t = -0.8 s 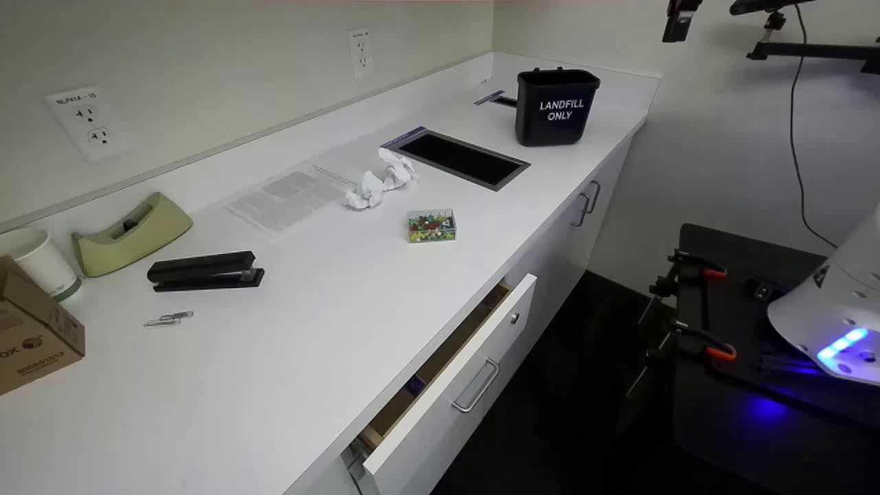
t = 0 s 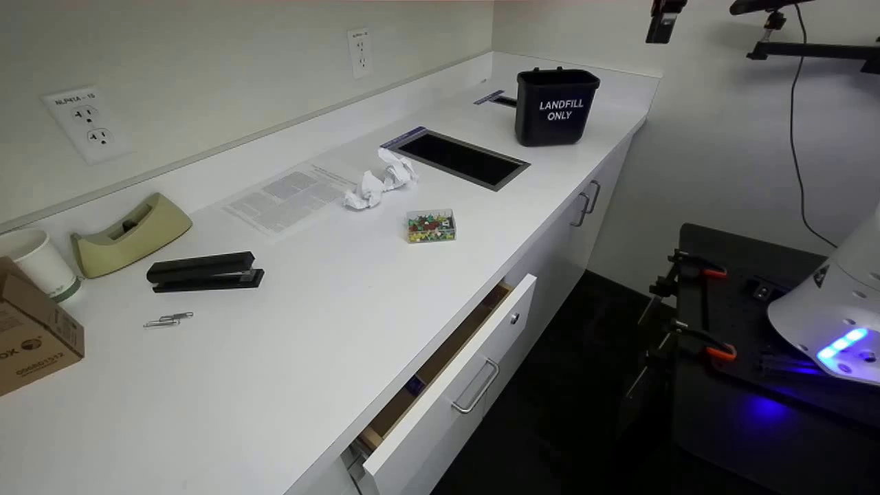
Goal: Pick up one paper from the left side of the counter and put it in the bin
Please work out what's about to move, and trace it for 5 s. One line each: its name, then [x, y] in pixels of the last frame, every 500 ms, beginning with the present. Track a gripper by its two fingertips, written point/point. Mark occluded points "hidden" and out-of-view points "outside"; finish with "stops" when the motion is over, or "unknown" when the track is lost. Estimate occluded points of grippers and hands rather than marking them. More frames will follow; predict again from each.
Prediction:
crumpled white paper: [397, 169] [397, 169] [397, 169] [397, 169] [397, 169] [397, 169] [395, 171] [392, 172] [401, 140] [453, 77] [536, 40]
gripper: [646, 44]/[654, 45] [541, 67]/[539, 77] [502, 86]/[495, 101] [474, 96]/[457, 106] [434, 125]/[409, 134] [415, 141]/[388, 151] [404, 161]/[387, 168] [390, 164]/[388, 165] [396, 135]/[395, 135] [450, 66]/[448, 66] [539, 25]/[537, 26]

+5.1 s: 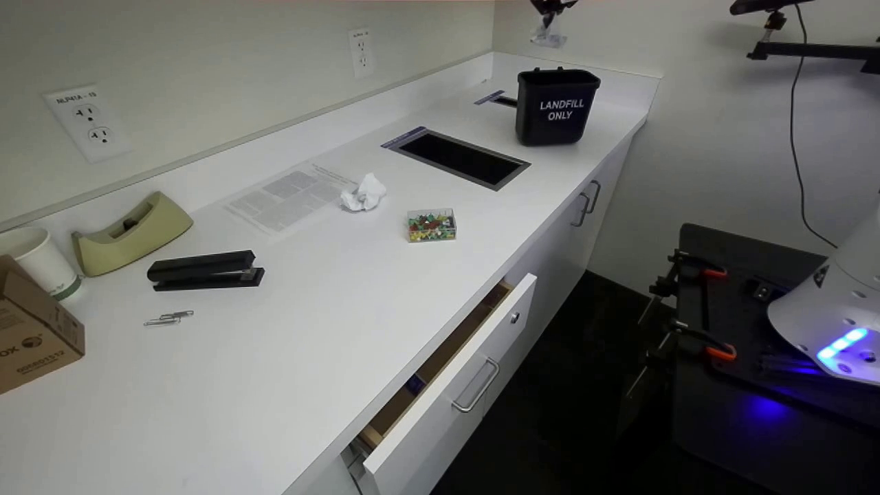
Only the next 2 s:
crumpled white paper: [547, 36] [599, 28] [582, 36] [557, 66] hidden
gripper: [550, 22]/[549, 23] [602, 16]/[600, 16] [586, 24]/[584, 23] [564, 53]/[560, 53] [571, 50]/[547, 47]

